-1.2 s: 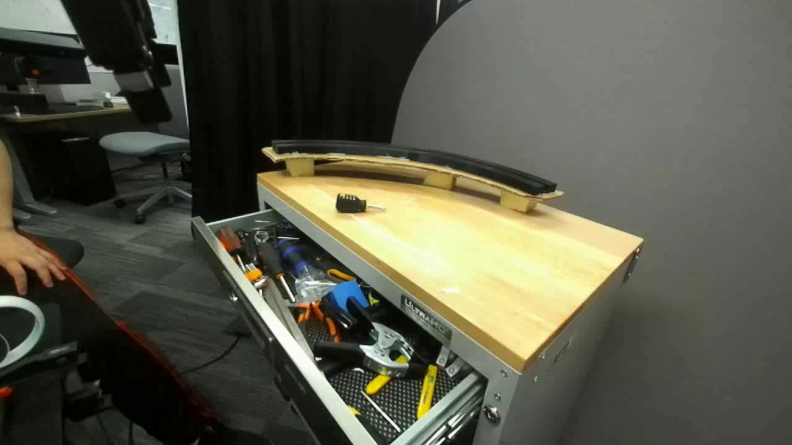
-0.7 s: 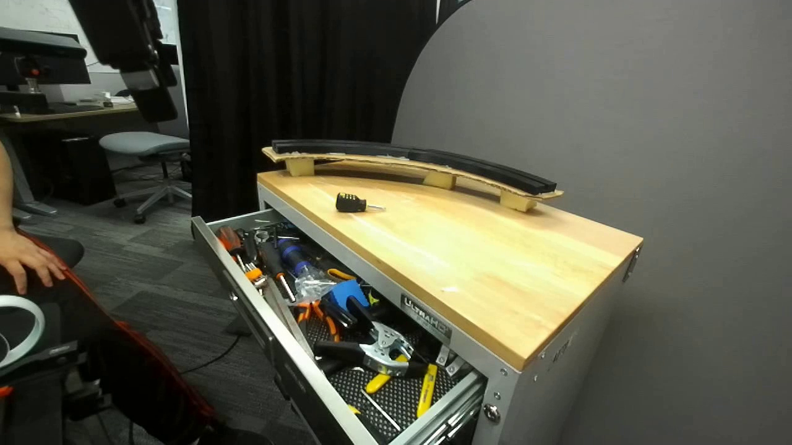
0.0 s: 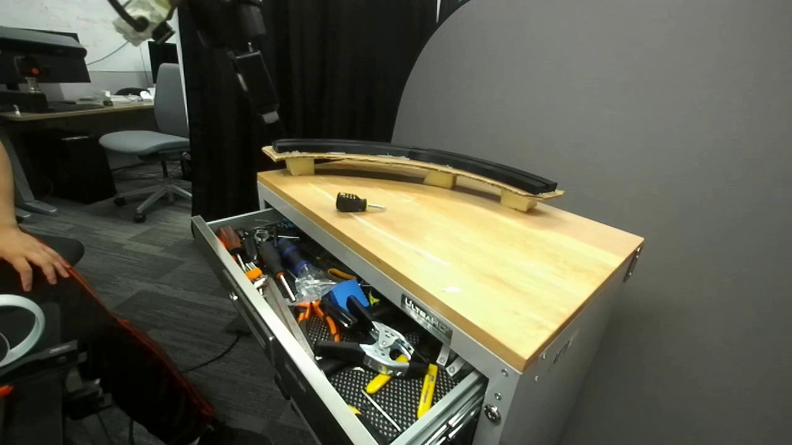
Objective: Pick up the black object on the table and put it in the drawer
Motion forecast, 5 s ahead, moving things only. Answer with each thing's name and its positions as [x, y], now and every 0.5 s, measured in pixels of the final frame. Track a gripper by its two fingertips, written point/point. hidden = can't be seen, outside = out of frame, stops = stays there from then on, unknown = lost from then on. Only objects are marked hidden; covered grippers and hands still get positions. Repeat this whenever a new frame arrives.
black stubby screwdriver: [355, 204] [355, 204] [355, 204] [355, 204] [355, 204] [348, 207] [309, 215] [277, 286] [277, 290] [278, 290] [289, 285]
gripper: [279, 140]/[269, 127] [333, 161]/[327, 149] [347, 169]/[345, 155] [341, 198]/[340, 180] [358, 201]/[356, 188] [355, 208]/[354, 202] [311, 217]/[309, 212] [280, 227]/[276, 216] [229, 262]/[225, 238] [200, 314]/[198, 297] [238, 301]/[238, 300]

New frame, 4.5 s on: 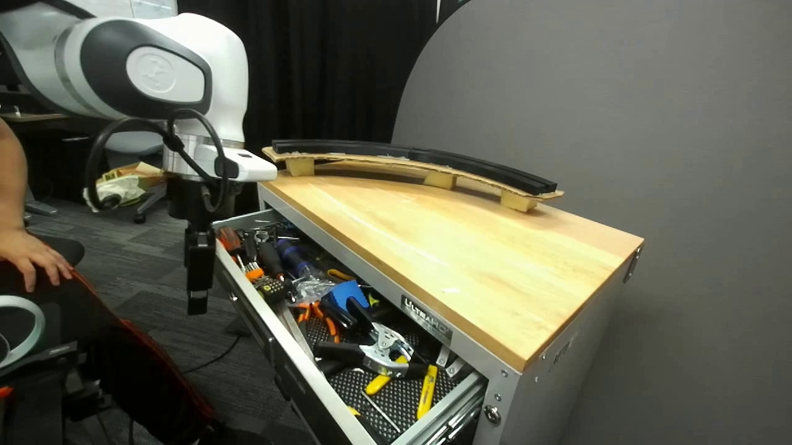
black stubby screwdriver: [277, 290] [288, 285] [299, 279] [310, 274] [320, 269] hidden hidden hidden hidden hidden hidden
metal tool drawer: [334, 326] [343, 324] [351, 321] [356, 320] [361, 318] [365, 316] [370, 315] stops
gripper: [198, 313]/[196, 295] [236, 303]/[236, 300] [265, 294]/[265, 292] [275, 288]/[276, 288] [259, 294]/[260, 293] [271, 287]/[271, 286] [277, 272]/[277, 272] [280, 268]/[280, 267] [277, 259]/[277, 258] [260, 272]/[261, 267] [240, 306]/[236, 291]

